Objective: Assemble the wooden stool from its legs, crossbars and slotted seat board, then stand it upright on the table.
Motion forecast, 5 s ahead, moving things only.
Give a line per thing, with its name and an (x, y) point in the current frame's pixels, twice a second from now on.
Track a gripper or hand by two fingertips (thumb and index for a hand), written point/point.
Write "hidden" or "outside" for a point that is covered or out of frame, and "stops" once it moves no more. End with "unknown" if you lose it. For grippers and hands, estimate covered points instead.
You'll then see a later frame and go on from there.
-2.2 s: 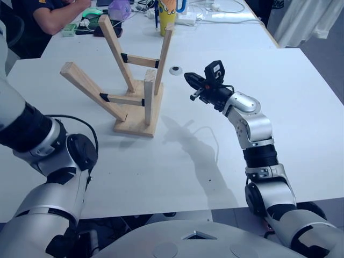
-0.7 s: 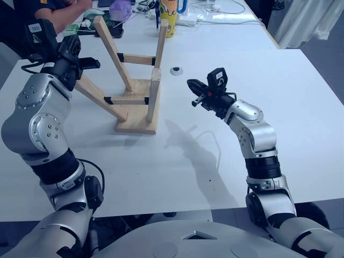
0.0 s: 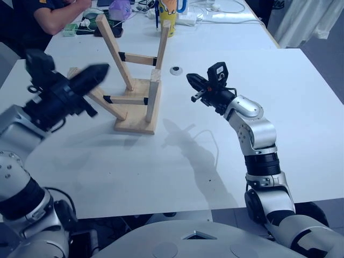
wooden stool: (131, 80) (124, 80) (118, 81) (115, 81) (121, 81) (130, 81) (139, 82) (149, 84) (151, 85) (152, 85) (150, 81)
left gripper: (106, 64)/(108, 67) (79, 67)/(82, 69) (57, 78)/(60, 79) (67, 111)/(70, 112) (86, 120)/(89, 121) (99, 104)/(101, 106) (104, 106)/(106, 108) (107, 114)/(109, 115) (117, 124)/(119, 126) (120, 125)/(122, 127) (120, 126)/(123, 128)
right gripper: (187, 76)/(188, 74) (187, 76)/(188, 74) (187, 77)/(188, 75) (188, 73)/(189, 71) (180, 65)/(181, 62) (164, 55)/(165, 52) (178, 71)/(179, 69) (198, 93)/(199, 91) (194, 118)/(195, 116) (191, 122)/(192, 120) (193, 115)/(194, 113)

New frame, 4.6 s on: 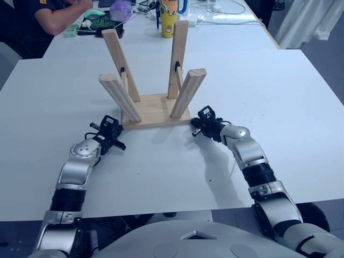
wooden stool: (153, 84) (149, 81) (151, 79) (152, 78) (153, 78) (152, 81) (151, 81) (152, 80) (152, 78) (151, 76) (147, 74)
left gripper: (120, 125)/(123, 127) (120, 126)/(123, 128) (118, 116)/(120, 118) (116, 107)/(118, 109) (114, 98)/(116, 100) (112, 95)/(114, 97) (117, 116)/(119, 117) (120, 115)/(122, 117) (122, 112)/(124, 114) (120, 108)/(122, 109) (114, 99)/(116, 101)
right gripper: (191, 121)/(192, 119) (193, 114)/(194, 112) (195, 107)/(196, 104) (198, 99)/(199, 97) (199, 92)/(200, 90) (196, 85)/(197, 83) (196, 98)/(197, 96) (189, 108)/(190, 106) (189, 106)/(191, 104) (189, 104)/(191, 102) (189, 101)/(191, 99)

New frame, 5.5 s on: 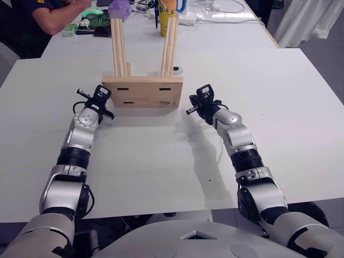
wooden stool: (144, 72) (145, 72) (150, 78) (158, 88) (158, 87) (159, 87) (159, 87) (159, 87) (162, 73) (161, 59) (153, 56)
left gripper: (108, 91)/(110, 93) (112, 93)/(114, 95) (112, 96)/(114, 98) (118, 110)/(120, 111) (118, 117)/(120, 118) (118, 120)/(120, 121) (118, 121)/(120, 122) (124, 118)/(126, 119) (121, 101)/(123, 103) (116, 83)/(118, 85) (118, 62)/(121, 63)
right gripper: (189, 97)/(191, 95) (182, 96)/(183, 94) (187, 104)/(188, 102) (197, 113)/(198, 111) (197, 116)/(198, 114) (196, 118)/(197, 115) (194, 119)/(196, 117) (193, 121)/(195, 119) (197, 109)/(199, 107) (204, 83)/(206, 81) (200, 51)/(202, 49)

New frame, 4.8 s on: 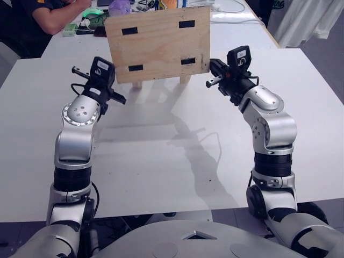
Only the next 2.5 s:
wooden stool: (159, 51) (144, 64) stops
left gripper: (112, 71)/(114, 73) (126, 47)/(130, 48) (94, 49)/(97, 50) (74, 71)/(77, 71) (114, 98)/(117, 98) (118, 97)/(121, 97)
right gripper: (209, 62)/(211, 59) (187, 35)/(188, 33) (209, 51)/(211, 49) (229, 81)/(232, 80) (220, 99)/(222, 98) (214, 94)/(216, 93)
human hand: (86, 1)/(91, 3) (84, 1)/(89, 3) (85, 1)/(90, 2) (87, 3)/(94, 3) (92, 8)/(101, 6) (90, 9)/(100, 10)

